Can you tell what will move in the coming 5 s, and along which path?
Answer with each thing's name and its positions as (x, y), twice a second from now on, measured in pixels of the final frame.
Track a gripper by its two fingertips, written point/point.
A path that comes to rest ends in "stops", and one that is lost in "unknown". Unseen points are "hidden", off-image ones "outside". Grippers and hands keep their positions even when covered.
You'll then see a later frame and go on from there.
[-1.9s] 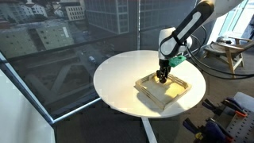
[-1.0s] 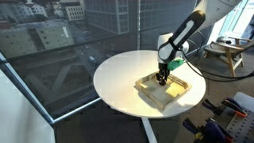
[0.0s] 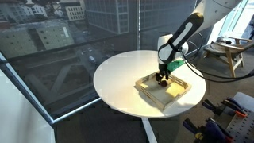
gripper: (167, 80)/(160, 84) (167, 79)/(160, 84) (166, 77)/(159, 81) (164, 73)/(157, 78) (165, 71)/(157, 75) (167, 68)/(160, 73) (169, 64)/(162, 69) (170, 61)/(163, 66) (171, 58)/(163, 62) (171, 56)/(163, 60) (174, 54)/(166, 58)

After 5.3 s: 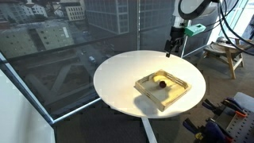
gripper: (176, 53)/(168, 57) (182, 52)/(173, 56) (186, 51)/(176, 55) (189, 49)/(178, 53) (191, 46)/(180, 50) (193, 45)/(181, 48) (197, 44)/(185, 48) stops

